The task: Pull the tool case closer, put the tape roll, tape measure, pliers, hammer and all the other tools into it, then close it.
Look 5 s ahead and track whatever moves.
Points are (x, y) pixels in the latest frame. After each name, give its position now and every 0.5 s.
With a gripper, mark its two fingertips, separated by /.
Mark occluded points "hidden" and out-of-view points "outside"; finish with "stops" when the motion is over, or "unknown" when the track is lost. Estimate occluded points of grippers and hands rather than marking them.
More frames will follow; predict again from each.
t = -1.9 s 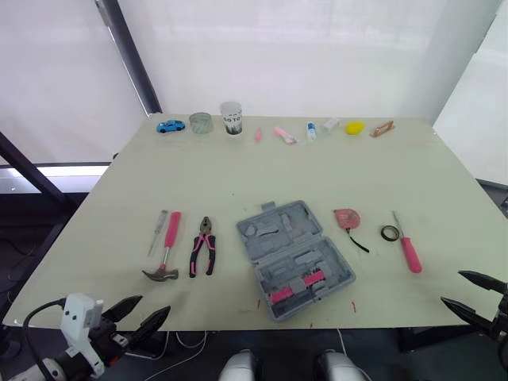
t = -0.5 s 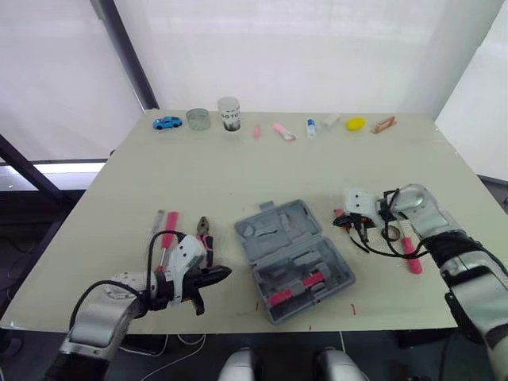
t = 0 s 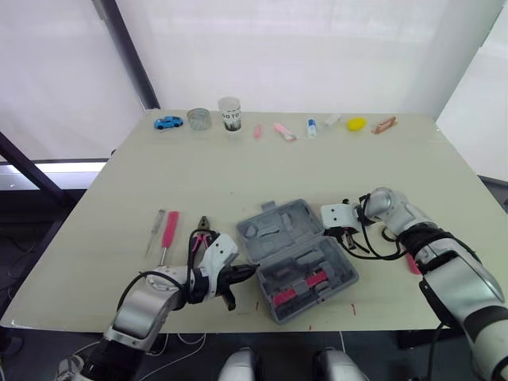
grey plastic tool case: (298, 260) (295, 261) (300, 268) (303, 272) (306, 277) (309, 282) (308, 289) (307, 293) stops
left gripper: (258, 265)/(258, 268) (255, 261)/(253, 264) (258, 260)/(257, 263) (262, 263)/(261, 266) (265, 266)/(264, 268) (268, 270)/(266, 272) (266, 277)/(265, 279) (265, 281)/(263, 283) (249, 281)/(251, 286) (210, 282)/(221, 291) (171, 283)/(192, 297)
right gripper: (324, 232)/(324, 234) (323, 237)/(323, 240) (332, 252)/(332, 254) (337, 259)/(337, 261) (342, 266)/(343, 268) (346, 273)/(347, 275) (346, 279)/(346, 282) (345, 283)/(345, 285) (358, 281)/(357, 287) (394, 278)/(388, 292) (429, 274)/(419, 297)

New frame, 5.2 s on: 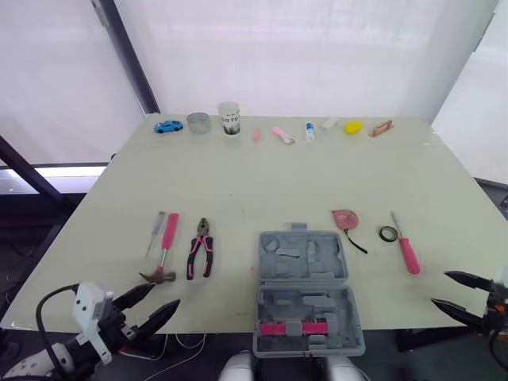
black tape roll: (390, 233) (390, 233) (390, 233) (390, 234) (385, 235) (346, 229) (306, 224) (264, 240) (267, 244) (265, 239) (263, 234)
left gripper: (156, 283)/(180, 299) (181, 267)/(199, 291) (207, 250)/(218, 283) (228, 238)/(234, 277) (229, 239)/(235, 278) (216, 240)/(225, 276) (204, 240)/(215, 275) (177, 252)/(193, 282) stops
right gripper: (444, 273)/(431, 299) (422, 256)/(413, 279) (401, 240)/(395, 258) (384, 229)/(382, 243) (381, 238)/(377, 245) (344, 232)/(340, 238) (307, 226)/(304, 232) (260, 241)/(258, 246) (263, 245)/(261, 251) (259, 239)/(256, 244) (255, 233)/(252, 237)

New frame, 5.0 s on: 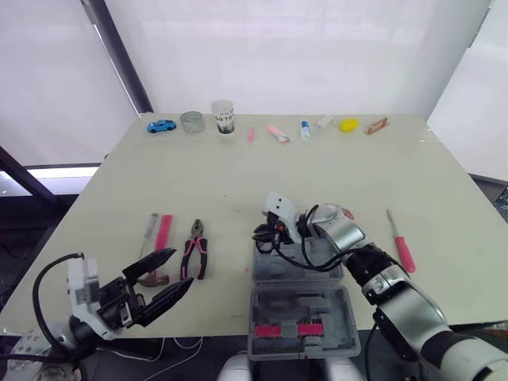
black tape roll: (263, 234) (263, 237) (263, 241) (266, 243) stops
pink tape measure: (347, 219) (347, 219) (347, 219) (347, 219) (347, 219) (347, 219) (347, 219) (347, 219) (347, 219) (347, 219) (359, 237)
left gripper: (176, 248)/(194, 278) (178, 248)/(194, 277) (179, 248)/(195, 277) (179, 250)/(197, 275) (176, 253)/(197, 273) (148, 283)/(174, 293) (149, 281)/(174, 296) (173, 263)/(195, 286) (198, 246)/(217, 276) (222, 230)/(238, 267) (232, 226)/(248, 262)
right gripper: (255, 233)/(252, 237) (256, 237)/(253, 241) (256, 240)/(254, 245) (272, 239)/(268, 248) (296, 234)/(289, 246) (372, 262)/(358, 278) (397, 253)/(375, 270) (380, 237)/(362, 250) (363, 235)/(352, 243) (345, 232)/(343, 236) (366, 249)/(363, 252)

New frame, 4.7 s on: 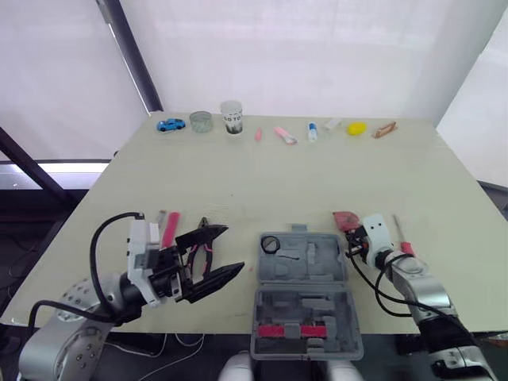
pink tape measure: (347, 221) (367, 247) (376, 296) (376, 297) (376, 298) (376, 298) (372, 292) (349, 267) (323, 238) (325, 240) (326, 246)
left gripper: (229, 227)/(245, 263) (235, 225)/(250, 261) (230, 244)/(239, 286) (222, 258)/(227, 301) (219, 264)/(223, 309) (221, 268)/(224, 315) (224, 268)/(227, 316) (224, 257)/(230, 300) (223, 242)/(234, 280) (228, 235)/(243, 270) (234, 229)/(251, 264)
right gripper: (348, 233)/(346, 236) (377, 260)/(374, 264) (375, 314)/(372, 317) (394, 312)/(387, 344) (381, 290)/(382, 329) (370, 280)/(375, 317) (366, 277)/(369, 310) (347, 254)/(350, 282) (324, 227)/(327, 250) (325, 229)/(328, 252) (326, 235)/(328, 258)

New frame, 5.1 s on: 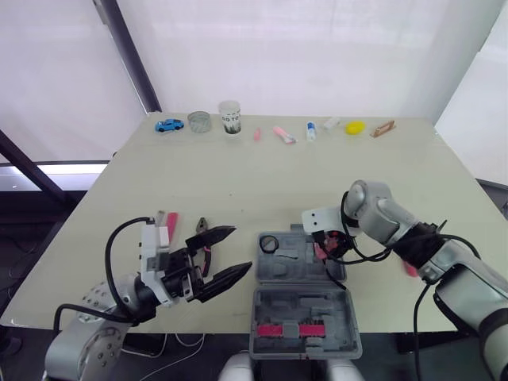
left gripper: (236, 228)/(252, 263) (231, 237)/(246, 275) (225, 244)/(239, 283) (221, 248)/(232, 286) (212, 250)/(226, 284) (193, 254)/(215, 277) (152, 283)/(181, 291) (131, 295)/(165, 298) (154, 261)/(187, 264) (184, 253)/(211, 256) (194, 244)/(217, 245)
right gripper: (326, 237)/(328, 259) (323, 229)/(323, 255) (319, 227)/(319, 247) (321, 232)/(319, 245) (334, 238)/(329, 248) (350, 236)/(344, 244) (409, 263)/(391, 276) (451, 283)/(427, 298) (399, 238)/(384, 265) (346, 217)/(342, 256) (330, 214)/(328, 254)

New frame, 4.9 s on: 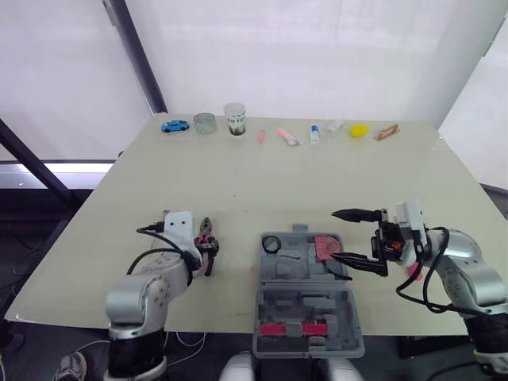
pink and black pliers: (202, 248) (202, 248) (202, 252) (207, 235) (217, 232) (228, 229) (244, 229) (282, 240) (304, 249) (301, 254) (297, 260)
left gripper: (193, 244)/(217, 246) (196, 243)/(216, 243) (198, 247)/(214, 248) (213, 224)/(222, 240) (226, 222)/(233, 240) (239, 220)/(243, 239) (245, 219)/(248, 240) (222, 221)/(229, 248) (207, 225)/(217, 256) (204, 231)/(214, 264) (201, 237)/(210, 272)
right gripper: (331, 214)/(329, 254) (326, 214)/(324, 255) (325, 211)/(319, 252) (290, 197)/(283, 234) (281, 205)/(274, 233) (272, 213)/(266, 232) (271, 222)/(267, 234) (306, 234)/(303, 246) (326, 242)/(324, 254) (322, 247)/(320, 258) (318, 252)/(317, 263)

